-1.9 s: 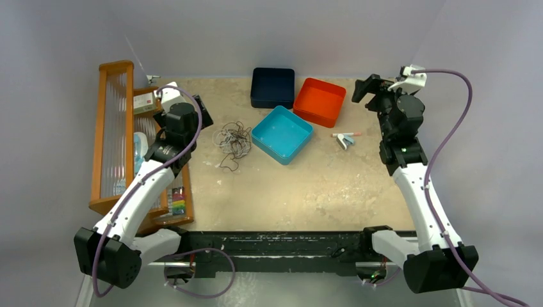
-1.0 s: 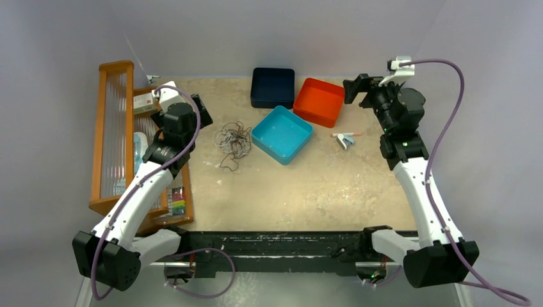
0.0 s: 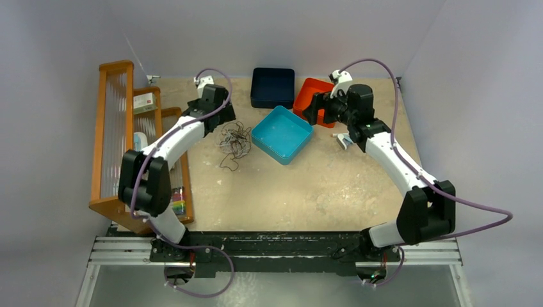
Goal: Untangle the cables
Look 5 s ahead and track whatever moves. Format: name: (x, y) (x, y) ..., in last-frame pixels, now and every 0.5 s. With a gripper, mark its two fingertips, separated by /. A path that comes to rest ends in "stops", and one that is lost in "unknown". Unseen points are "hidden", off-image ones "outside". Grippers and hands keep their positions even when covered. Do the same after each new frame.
white cable: (235, 142) (235, 142) (235, 149) (236, 160) (239, 169) stops
white cable: (229, 140) (229, 140) (229, 148) (232, 159) (235, 168) stops
black cable: (235, 139) (235, 139) (238, 148) (243, 161) (245, 170) stops
dark brown cable: (233, 148) (233, 148) (234, 157) (236, 168) (236, 177) stops
robot's left gripper: (205, 121)/(228, 115) (221, 117)/(240, 114) (226, 134)/(239, 133) (230, 144)/(243, 142) (236, 153)/(247, 152) (221, 130)/(239, 125) (208, 143)/(226, 138) (208, 158)/(223, 153) (214, 162)/(225, 158) (214, 157)/(226, 153) (216, 162)/(227, 159)
robot's right gripper: (303, 112)/(322, 106) (302, 120)/(321, 114) (302, 123)/(320, 118) (300, 123)/(318, 119) (298, 125)/(316, 122) (304, 118)/(324, 115) (269, 142)/(284, 134) (254, 162)/(267, 153) stops

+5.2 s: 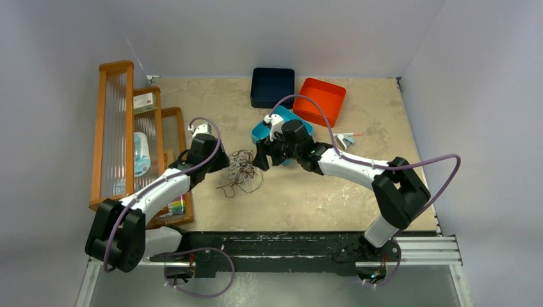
white cable: (239, 170) (239, 170) (239, 170) (238, 168) (234, 161) (225, 142) (220, 126) (223, 113) (219, 100) (217, 84) (210, 68)
white cable: (235, 168) (235, 168) (235, 168) (235, 167) (234, 165) (228, 157) (223, 156) stops
black cable: (245, 170) (245, 170) (245, 170) (245, 169) (244, 166) (239, 159) (236, 160) (235, 159) (231, 157) stops
dark brown cable: (236, 177) (236, 177) (236, 177) (236, 177) (234, 175) (231, 169) (231, 168) (230, 167) (227, 166) (222, 168) (222, 171)
robot's left gripper: (217, 163)/(228, 159) (218, 163)/(230, 159) (219, 163)/(227, 161) (220, 158)/(221, 158) (216, 134)/(217, 133) (214, 107)/(215, 107) (213, 94)/(214, 93) (212, 75)/(214, 75) (209, 59)/(211, 59) (202, 37)/(203, 37) (193, 16)/(194, 16)
robot's right gripper: (253, 163)/(266, 153) (253, 162)/(266, 153) (253, 163)/(266, 153) (253, 162)/(266, 153) (253, 152)/(268, 141) (245, 134)/(259, 119) (234, 132)/(247, 112) (221, 126)/(232, 105) (219, 139)/(225, 126) (219, 155)/(223, 145) (229, 173)/(233, 163)

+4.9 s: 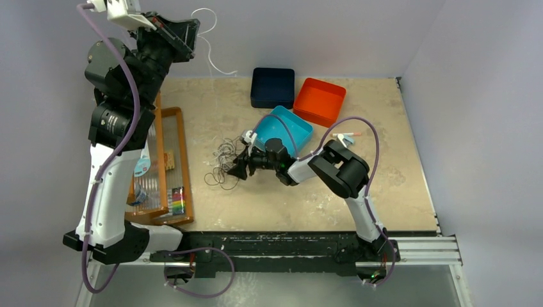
white cable: (210, 72) (208, 50) (205, 53) (204, 62) (202, 47) (205, 45) (206, 48) (205, 51) (203, 60) (203, 105) (224, 112)
black cable: (228, 159) (230, 158) (230, 158) (232, 158) (234, 162) (237, 166) (239, 167) (240, 167) stops
dark brown cable: (221, 171) (222, 171) (221, 172) (222, 172) (225, 175) (231, 185) (235, 187) (236, 187) (237, 186) (243, 184) (243, 184)
robot's left gripper: (195, 19)/(197, 19) outside (179, 4)/(181, 4) (177, 7)/(178, 7) outside outside outside outside outside (169, 41)/(170, 40) (190, 66)/(192, 66)
robot's right gripper: (227, 171)/(232, 161) (230, 173)/(236, 163) (233, 161)/(240, 143) (207, 130)/(215, 112) (209, 149)/(213, 141) (232, 178)/(236, 173) (249, 175)/(256, 163) (231, 152)/(242, 135) (236, 150)/(236, 150) (255, 111)/(255, 111) (264, 113)/(264, 113)

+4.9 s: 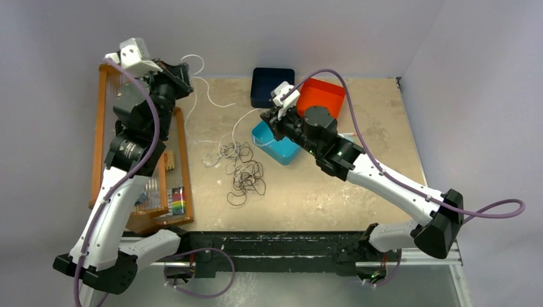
white cable: (217, 112) (272, 109) (295, 116) (293, 120) (290, 125) (285, 127) (281, 129) stops
robot's left gripper: (185, 64)/(186, 63) (240, 84)/(241, 84) (270, 102)/(271, 101) (269, 108)/(270, 107) (268, 113)/(274, 112) (256, 108)/(268, 106) (236, 114)/(248, 112) (231, 123)/(244, 121) (228, 124)/(242, 121) (223, 125)/(237, 122) (208, 136)/(221, 132)
robot's right gripper: (262, 113)/(262, 113) (300, 94)/(300, 94) (316, 93)/(316, 93) (310, 102)/(310, 102) (314, 102)/(314, 102) (306, 104)/(306, 104) (284, 113)/(284, 113) (282, 126)/(282, 126) (283, 124)/(287, 123) (286, 112)/(293, 109) (285, 121)/(291, 118)

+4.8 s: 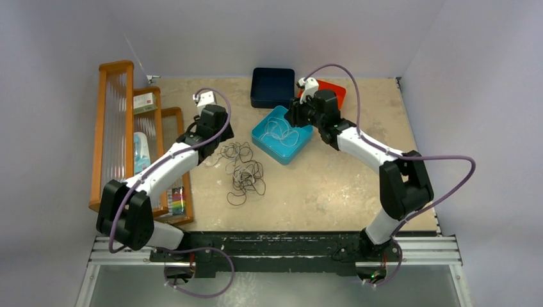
white cable: (222, 153) (222, 153) (222, 153) (223, 152) (223, 149) (224, 146) (227, 141) (230, 131) (229, 123) (228, 118) (227, 107)
robot's left gripper: (214, 132)/(227, 129) (213, 138)/(226, 135) (218, 141)/(227, 139) (222, 138)/(223, 138) (223, 131)/(224, 131) (220, 127)/(221, 127) (222, 119)/(223, 119) (220, 107)/(221, 106) (219, 95)/(220, 95) (221, 93)/(223, 93) (219, 84)/(221, 84)
robot's right gripper: (285, 115)/(292, 113) (285, 126)/(292, 123) (286, 128)/(292, 125) (289, 132)/(295, 129) (296, 130)/(303, 128) (297, 130)/(308, 126) (297, 125)/(312, 120) (283, 125)/(295, 115) (254, 116)/(263, 104) (230, 113)/(235, 103) (223, 126)/(226, 121)

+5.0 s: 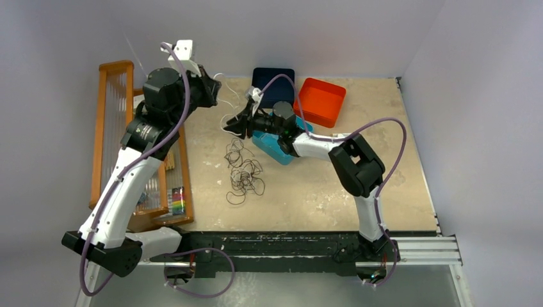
white cable: (227, 106) (220, 91) (213, 75) (210, 65) (213, 64) (211, 67) (217, 77) (223, 83) (227, 83) (233, 85) (260, 87)
robot's left gripper: (218, 82)/(220, 82) (206, 58)/(208, 58) (197, 37)/(198, 36) (191, 24)/(192, 24) (187, 12)/(189, 12) (191, 24)/(193, 23) (195, 34)/(196, 34) (210, 46)/(212, 45) (215, 45)/(216, 45) (216, 46)/(217, 46) (236, 60)/(237, 60)
robot's right gripper: (224, 128)/(226, 123) (225, 146)/(228, 141) (228, 159)/(230, 155) (233, 167)/(234, 167) (235, 170)/(237, 167) (235, 155)/(240, 145) (250, 147)/(258, 135) (253, 132)/(263, 115) (233, 121)/(242, 104) (234, 110)/(234, 110) (273, 92)/(273, 92)

